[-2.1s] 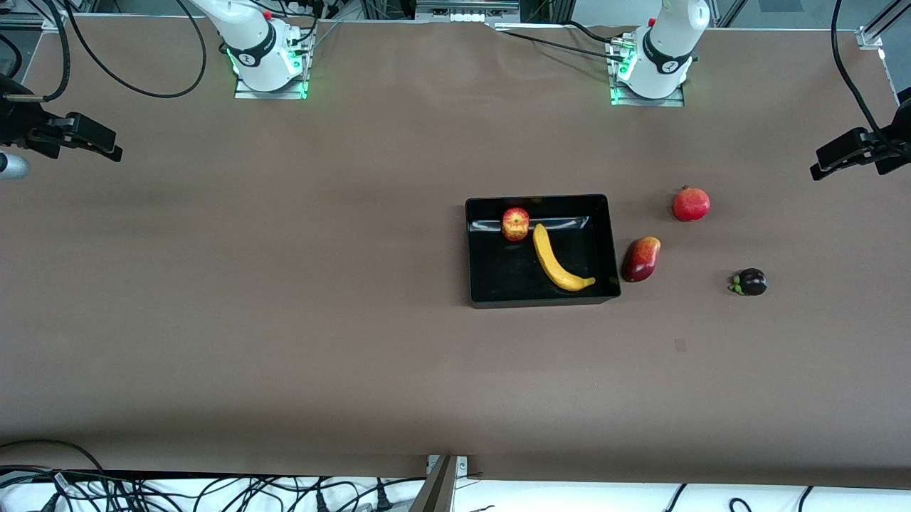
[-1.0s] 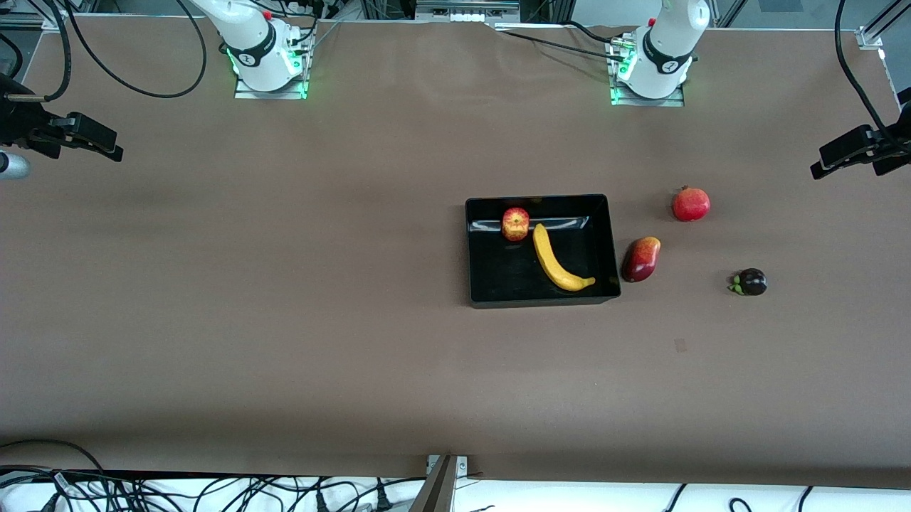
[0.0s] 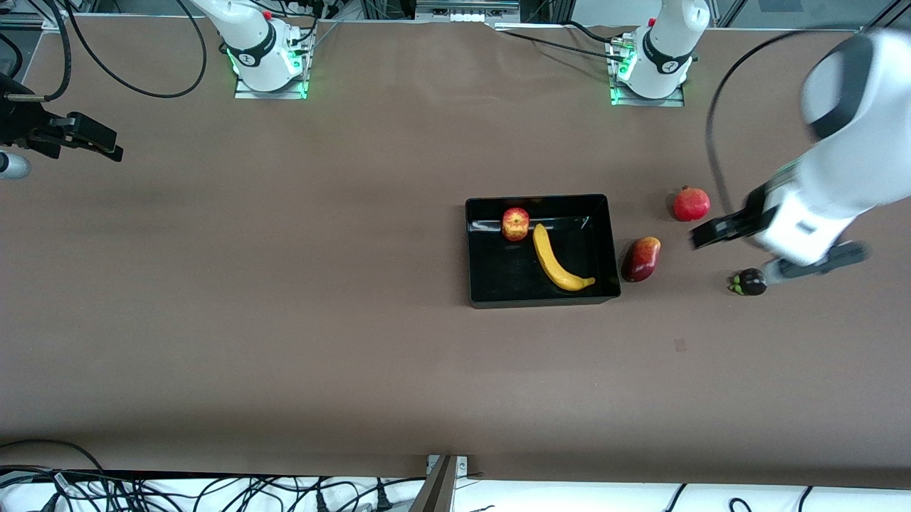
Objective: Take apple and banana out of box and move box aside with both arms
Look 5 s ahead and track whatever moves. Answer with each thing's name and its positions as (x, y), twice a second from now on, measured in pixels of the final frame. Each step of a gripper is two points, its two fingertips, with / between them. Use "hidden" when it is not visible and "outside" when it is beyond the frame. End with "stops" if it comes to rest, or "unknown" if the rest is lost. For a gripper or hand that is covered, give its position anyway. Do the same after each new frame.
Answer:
robot's left gripper: (695, 244)/(743, 232) (625, 269)/(666, 252) (554, 261)/(591, 245) (517, 244)/(552, 229) (501, 233)/(536, 220) (499, 234)/(533, 223) (500, 233)/(533, 221) (499, 229)/(527, 218) (501, 229)/(525, 220) (504, 236)/(529, 226) (517, 237)/(543, 224)

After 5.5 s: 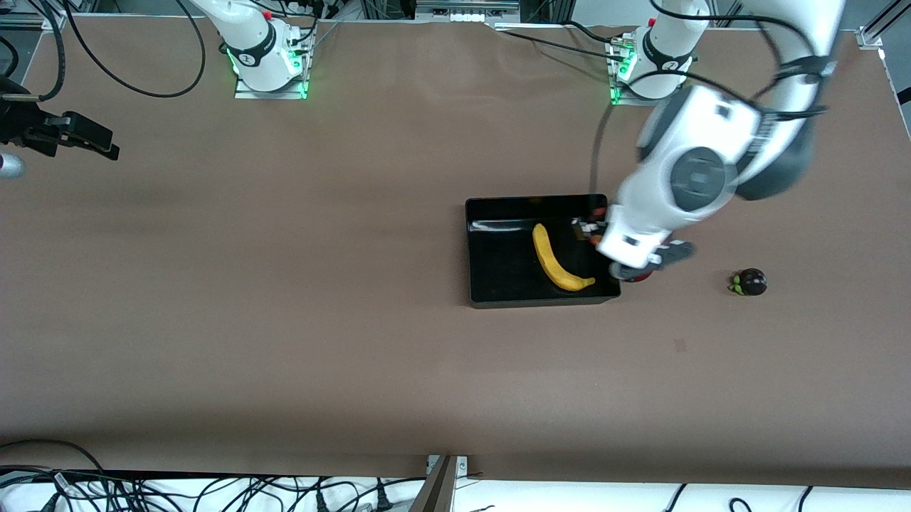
red-yellow apple: (602, 228) (681, 238) (720, 274) (700, 288) (685, 299) stops
robot's left gripper: (584, 231)/(616, 220) (663, 239)/(696, 233) (706, 271)/(738, 267) (676, 289)/(705, 286) (667, 300)/(694, 296) (666, 304)/(693, 300) (664, 305)/(691, 300) (661, 306)/(697, 300) (669, 303)/(707, 294) (645, 289)/(683, 271) (597, 277)/(633, 257)

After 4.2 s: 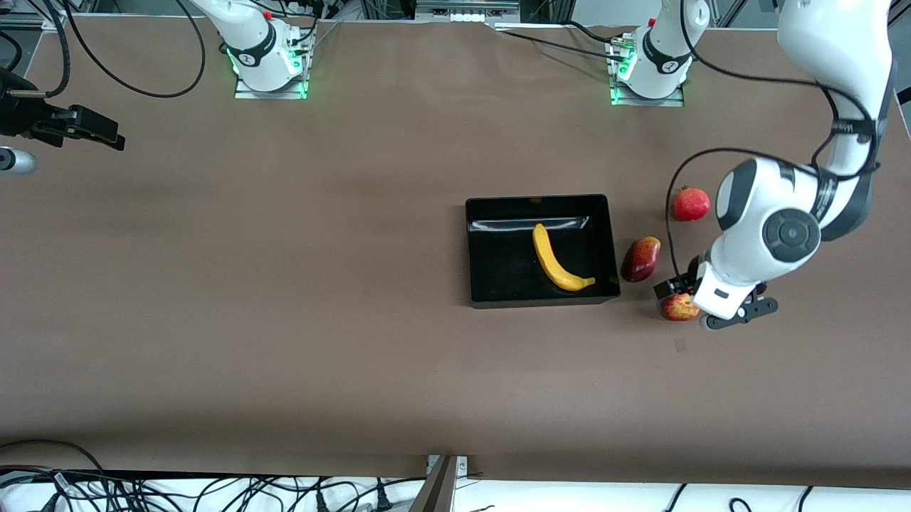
yellow banana: (558, 263) (558, 263) (558, 263) (558, 263) (558, 263) (557, 263) (555, 264) (560, 255) (566, 244) (572, 234) (634, 243)
robot's left gripper: (663, 294)/(702, 282) (623, 285)/(660, 265) (572, 271)/(608, 253) (541, 272)/(574, 255) (541, 274)/(574, 257) (543, 278)/(575, 260) (544, 282)/(573, 264) (551, 278)/(563, 271) (554, 274)/(566, 266) (559, 250)/(573, 242) (575, 235)/(589, 226)

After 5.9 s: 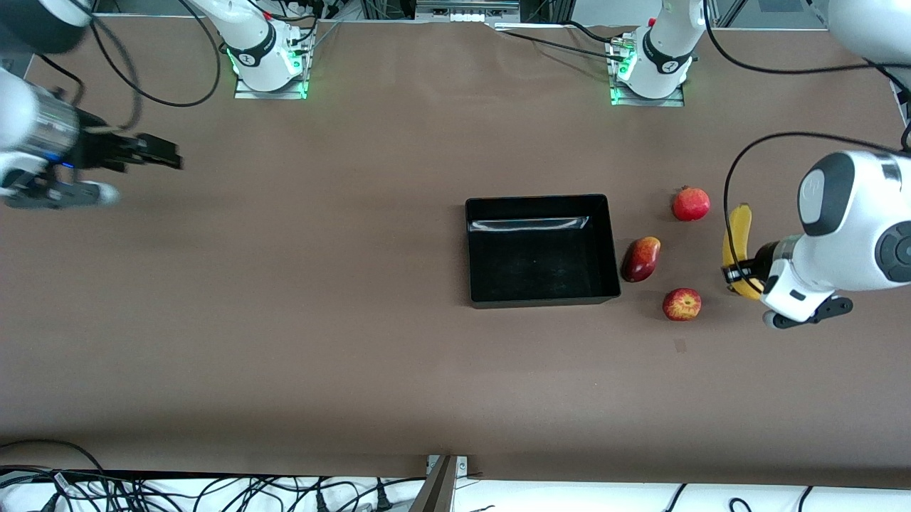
yellow banana: (744, 260) (729, 287) (728, 299) (726, 303) stops
black rectangular box: (542, 250) (542, 250) (542, 250) (542, 250) (542, 250) (538, 257) (492, 265) (409, 274) (332, 279) (286, 262) (241, 244)
robot's left gripper: (725, 271)/(741, 266) (711, 298)/(726, 295) (713, 309)/(728, 306) (711, 312)/(725, 309) (705, 316)/(719, 313) (699, 319)/(728, 313) (724, 308)/(765, 298) (758, 265)/(808, 253) (802, 226)/(856, 211) (805, 224)/(860, 210) (796, 221)/(851, 212)
robot's right gripper: (127, 166)/(178, 163) (276, 219)/(320, 216) (392, 238)/(434, 240) (435, 241)/(474, 240) (446, 246)/(477, 247) (466, 252)/(468, 252) (455, 256)/(457, 256) (353, 270)/(355, 271) (243, 266)/(245, 266) (175, 242)/(178, 242) (163, 238)/(165, 238)

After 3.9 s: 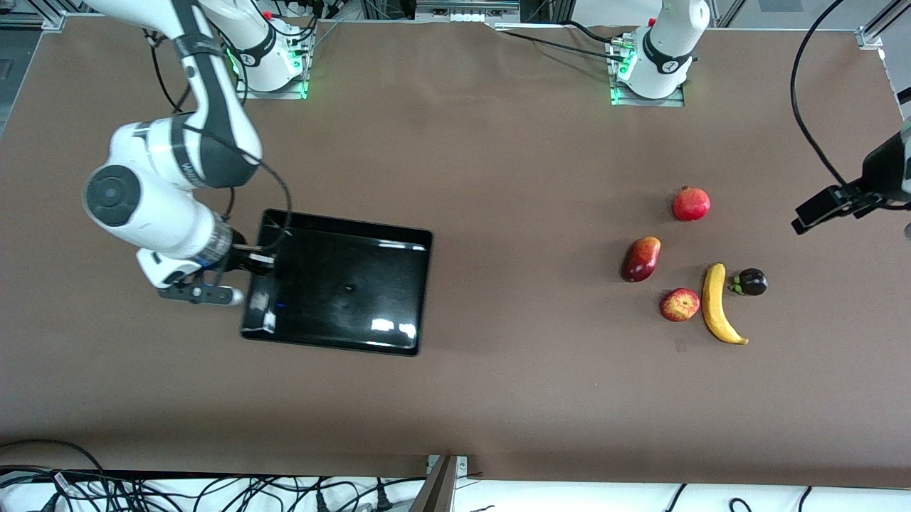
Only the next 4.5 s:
black rectangular box: (339, 282) (293, 264) (247, 247) (232, 242) (231, 243) (239, 246) stops
robot's left gripper: (797, 229)/(850, 214) (805, 224)/(860, 210) (797, 221)/(852, 212) (803, 205)/(863, 204) stops
robot's right gripper: (258, 270)/(260, 270) (179, 244)/(181, 244) (162, 238)/(164, 238) (165, 238)/(167, 238) (163, 241)/(165, 241) (151, 241)/(178, 240) (84, 220)/(129, 213) (25, 191)/(80, 183) outside/(51, 181) (36, 162)/(91, 159)

